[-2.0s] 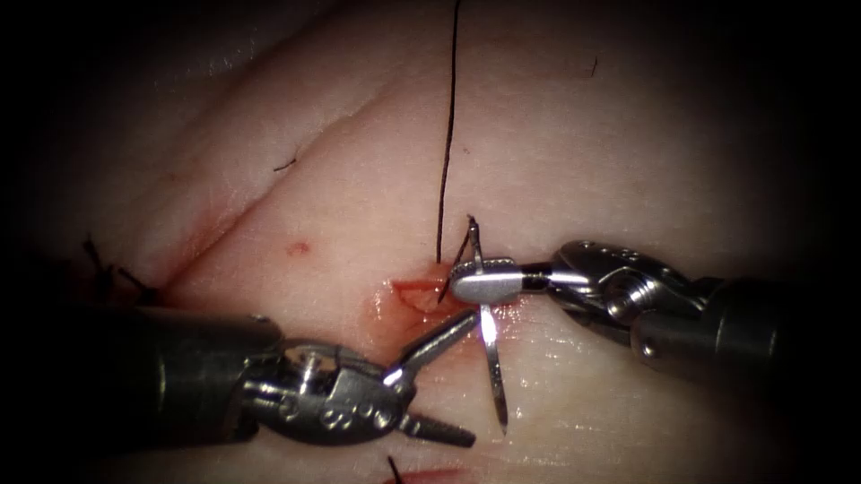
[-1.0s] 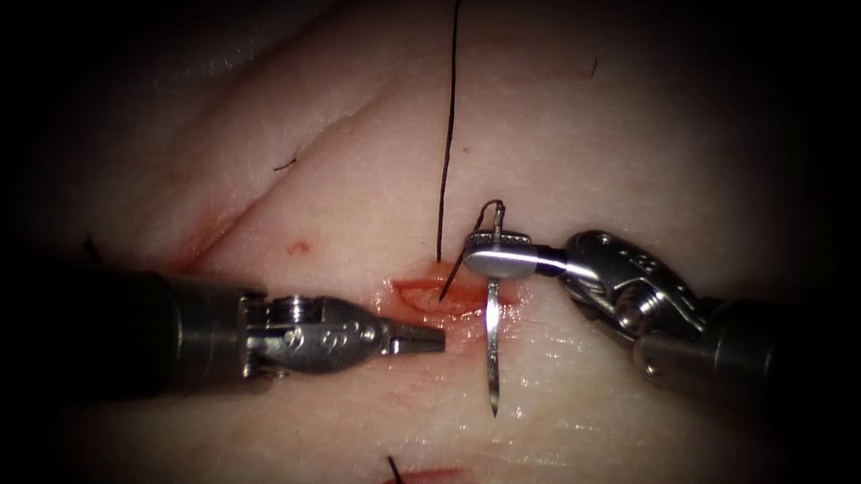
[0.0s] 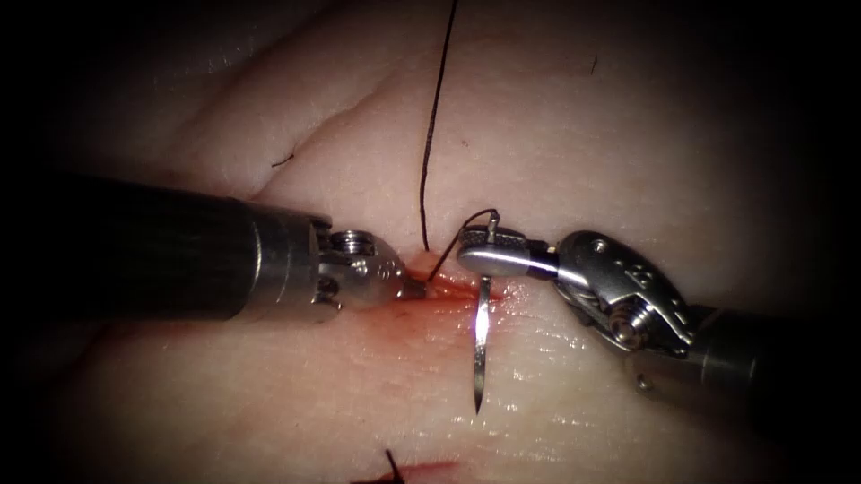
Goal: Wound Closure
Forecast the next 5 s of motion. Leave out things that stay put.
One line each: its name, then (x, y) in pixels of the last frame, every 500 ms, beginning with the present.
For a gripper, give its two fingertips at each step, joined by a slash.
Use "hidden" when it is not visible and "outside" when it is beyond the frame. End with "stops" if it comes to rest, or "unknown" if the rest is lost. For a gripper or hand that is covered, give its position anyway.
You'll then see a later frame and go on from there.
curved suture needle: (484, 312) (456, 276) (456, 253) (448, 253) (437, 261) (425, 269) (430, 262) (432, 260) (428, 265) (425, 270) (420, 282)
black suture thread: (429, 148) (413, 141) (435, 145) (445, 145) (445, 148) (452, 155) (456, 155) (455, 155) (449, 156) (444, 160) (447, 167)
left gripper: (428, 286)/(425, 296) (424, 290)/(418, 307) (422, 294)/(414, 323) (418, 285)/(412, 320) (417, 280)/(412, 319) (400, 278)/(401, 313) (406, 325)/(407, 344) (410, 355)/(410, 367) (402, 364)/(402, 378) (401, 370)/(401, 382) (397, 383)/(397, 395)
right gripper: (460, 235)/(457, 255) (443, 192)/(440, 219) (449, 172)/(441, 198) (439, 168)/(429, 194) (426, 176)/(416, 200) (416, 188)/(405, 212) (420, 182)/(410, 208) (420, 178)/(411, 203) (414, 183)/(404, 208) (409, 189)/(400, 213) (400, 208)/(391, 230)

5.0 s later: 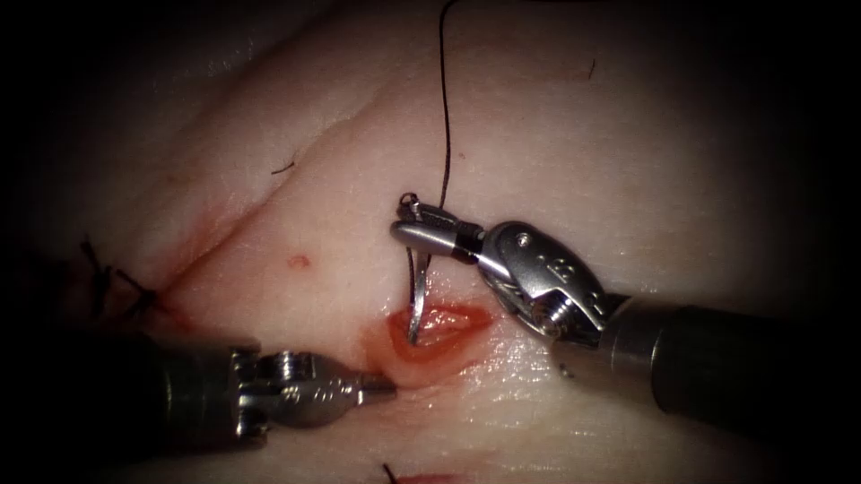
curved suture needle: (420, 282) (414, 301) (428, 312) (428, 321) (420, 343) (410, 367) (420, 329) (429, 293) (429, 284) (430, 296) (415, 392)
black suture thread: (447, 167) (447, 151) (459, 151) (463, 155) (464, 156) (464, 156) (468, 163) (471, 167) (470, 165) (471, 169) (473, 174)
left gripper: (397, 383)/(397, 395) (393, 394)/(393, 406) (385, 403)/(383, 414) (379, 408)/(378, 419) (378, 405)/(377, 416) (378, 401)/(377, 411) (383, 372)/(382, 385) (404, 348)/(402, 366) (444, 341)/(443, 363) (454, 357)/(454, 384) (419, 432)/(415, 451)
right gripper: (400, 208)/(391, 230) (387, 233)/(382, 249) (405, 258)/(400, 270) (404, 266)/(398, 278) (394, 297)/(389, 309) (382, 334)/(378, 345) (416, 271)/(421, 292) (457, 218)/(469, 248) (490, 220)/(504, 252) (510, 254)/(513, 270) (483, 306)/(485, 370)

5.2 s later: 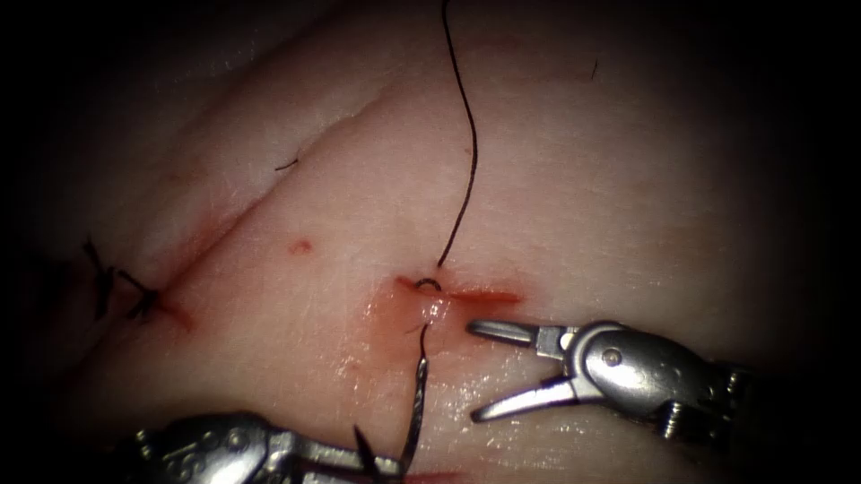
curved suture needle: (408, 437) (409, 454) (391, 447) (301, 405) (148, 286) (115, 263) (121, 262) (125, 260) (116, 258) (107, 255) (100, 250)
black suture thread: (474, 176) (473, 188) (485, 151) (453, 200) (407, 265) (397, 276) (405, 285) (407, 301) (374, 292) (342, 283) (316, 276)
left gripper: (402, 467)/(397, 481) outside outside (273, 473)/(274, 482) (126, 365)/(131, 385) (93, 345)/(100, 369) (99, 341)/(107, 370) (102, 335)/(111, 366) (92, 335)/(101, 364) (82, 335)/(90, 361) (76, 331)/(84, 355)
right gripper: (468, 327)/(472, 417) (415, 309)/(415, 383) (410, 333)/(408, 358) (419, 393)/(418, 403) (381, 393)/(374, 469) (397, 319)/(380, 403) (404, 339)/(393, 381) (397, 383)/(393, 401) (403, 365)/(392, 407) (409, 346)/(392, 413) (414, 335)/(393, 417)

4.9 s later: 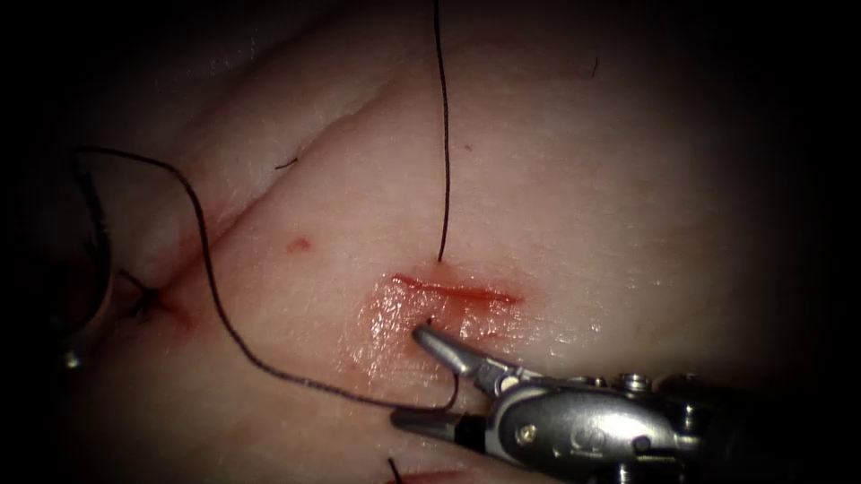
curved suture needle: (100, 253) (100, 238) (100, 224) hidden hidden hidden hidden hidden hidden hidden (74, 154)
black suture thread: (316, 276) (318, 278) (320, 281) (336, 295) (361, 317) (375, 329) (370, 329) (366, 333) (347, 352) (335, 363) (324, 360)
left gripper: (74, 335)/(82, 359) (82, 315)/(91, 338) (91, 294)/(100, 318) outside outside outside outside outside (19, 220)/(41, 245) (37, 219)/(58, 243) (89, 193)/(107, 215)
right gripper: (414, 331)/(391, 418) (412, 354)/(398, 411) (410, 378)/(404, 404) outside outside outside (408, 344)/(396, 425) (400, 342)/(396, 375) (398, 405)/(396, 419) outside outside

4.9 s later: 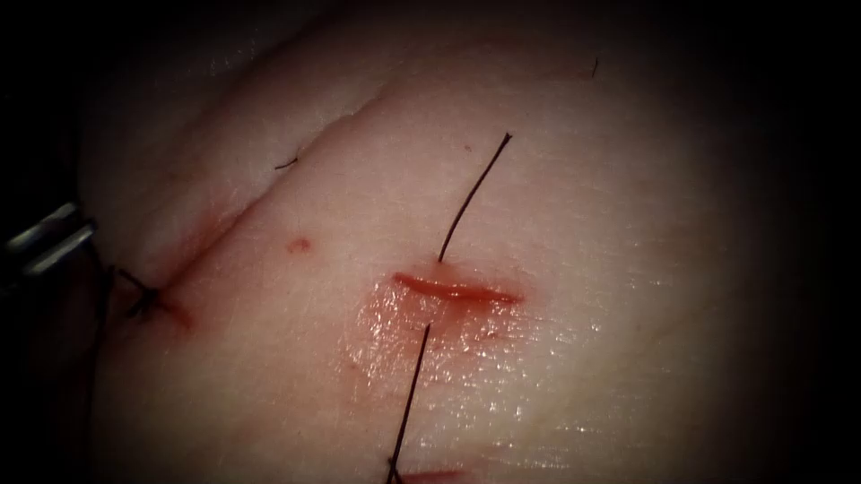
curved suture needle: (61, 168) (126, 95) (192, 91) (192, 127) (192, 134) stops
black suture thread: (330, 363) (303, 350) (282, 336) (282, 336) (282, 336) (282, 336) (282, 336) (282, 336) (282, 336) (281, 336) (274, 333)
left gripper: (74, 207)/(93, 230) (149, 134)/(165, 155) (221, 118)/(234, 138) (169, 107)/(218, 223) (119, 150)/(131, 206) (142, 175)/(143, 214) (145, 187)/(142, 237) (145, 191)/(138, 239) (161, 200)/(147, 262) (164, 198)/(151, 262) (142, 177)/(140, 209)
right gripper: outside (428, 433)/(424, 482) (502, 399)/(487, 480) (497, 397)/(482, 478) (490, 401)/(476, 482) (485, 405)/(473, 482) (483, 406)/(472, 482) (481, 407)/(471, 482) (479, 405)/(468, 482) (483, 400)/(468, 482) (501, 383)/(479, 473)

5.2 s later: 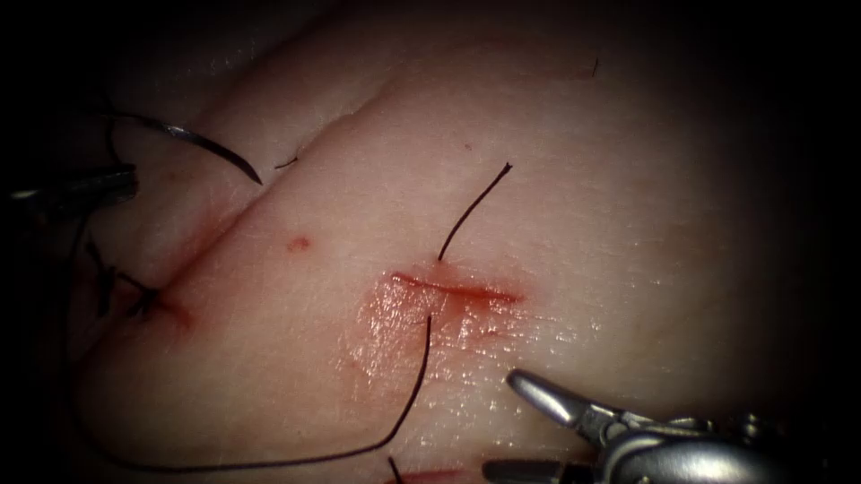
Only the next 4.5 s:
curved suture needle: (191, 138) (215, 174) (222, 178) (285, 125) (311, 127) (296, 145) (277, 168) (257, 192) (260, 182) (284, 163)
black suture thread: (272, 332) (307, 308) (345, 272) (381, 251) (397, 243) (417, 202) (418, 211) (415, 235) (419, 225) (422, 229)
left gripper: (133, 169)/(136, 188) (228, 118)/(235, 141) (342, 81)/(351, 104) (385, 83)/(392, 105) (376, 115)/(383, 134) (365, 195)/(372, 215) (341, 225)/(349, 246) (314, 238)/(323, 262) (338, 152)/(348, 177) (376, 137)/(382, 160)
right gripper: (509, 376)/(483, 469) (491, 325)/(482, 368) (356, 305)/(354, 325) (252, 285)/(250, 307) (229, 215)/(226, 236) (324, 78)/(315, 100) (369, 93)/(351, 141) (396, 149)/(367, 231) (365, 207)/(348, 294) (334, 256)/(331, 302)

